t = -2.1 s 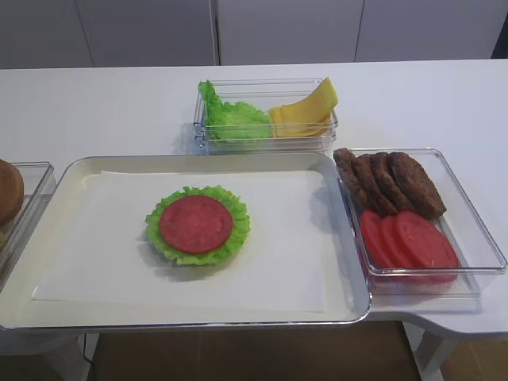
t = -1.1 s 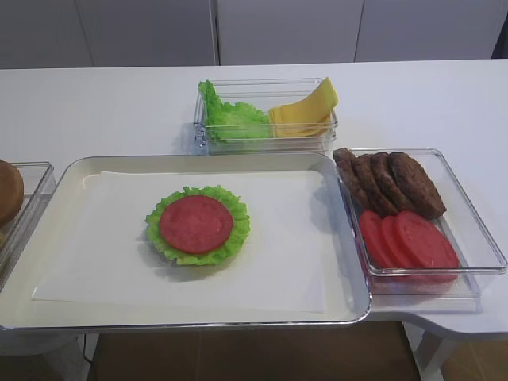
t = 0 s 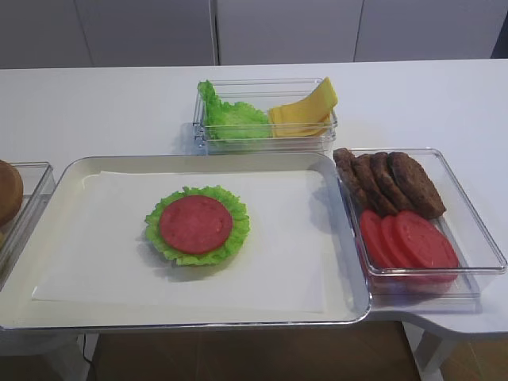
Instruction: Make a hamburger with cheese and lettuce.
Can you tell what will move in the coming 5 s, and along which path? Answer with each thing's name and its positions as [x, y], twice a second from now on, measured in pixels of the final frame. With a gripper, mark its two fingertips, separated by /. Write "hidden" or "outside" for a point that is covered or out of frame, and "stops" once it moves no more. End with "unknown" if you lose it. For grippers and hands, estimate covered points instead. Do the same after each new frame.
robot's right gripper: outside outside [484, 95]/outside [369, 79]/[410, 82] [321, 126]/[356, 118] [323, 150]/[354, 141] [325, 158]/[354, 150] [329, 156]/[353, 149] [330, 163]/[353, 156] [334, 162]/[351, 156] [338, 160]/[349, 156]

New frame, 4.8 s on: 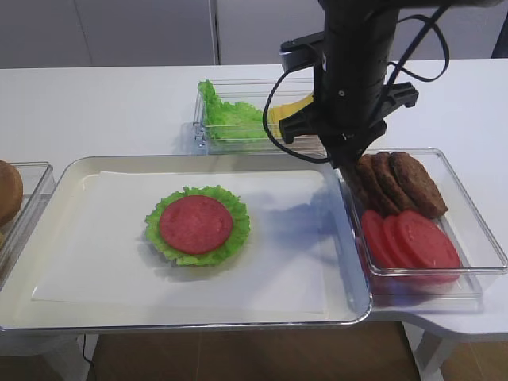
brown meat patty: [356, 181] [358, 178] [361, 161] [364, 143] [356, 131] [320, 133] [275, 152] [242, 178] [222, 192] [218, 192] [215, 198]
robot's right gripper: [336, 161]/[350, 156] [340, 160]/[349, 157] [340, 147]/[349, 144] [348, 121]/[357, 118] [357, 89]/[367, 87] [293, 98]/[303, 94] [245, 111]/[256, 107] [194, 142]/[204, 137] [187, 168]/[196, 162] [182, 172]/[191, 166] [184, 176]/[192, 169]

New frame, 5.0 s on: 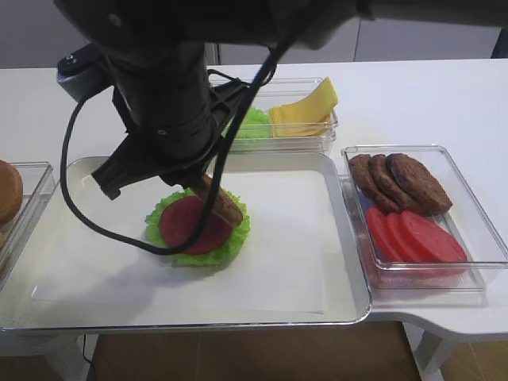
brown meat patty: [215, 198] [212, 198] [213, 194] [209, 194] [208, 201] [209, 203] [207, 203] [198, 218] [191, 229] stops
robot's right gripper: [184, 175]/[193, 169] [181, 175]/[189, 169] [182, 173]/[191, 167] [175, 174]/[184, 167] [176, 181]/[184, 174] [175, 186]/[183, 178] [172, 189]/[186, 177] [164, 195]/[193, 170] [163, 198]/[192, 173] [202, 165]/[234, 151] [323, 90]/[355, 83]

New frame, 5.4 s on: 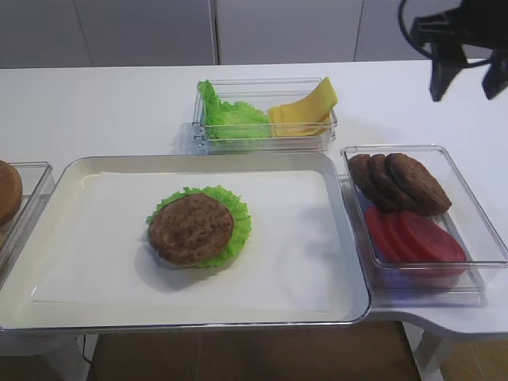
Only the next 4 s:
robot's right gripper: [432, 91]/[476, 88] outside outside outside stops

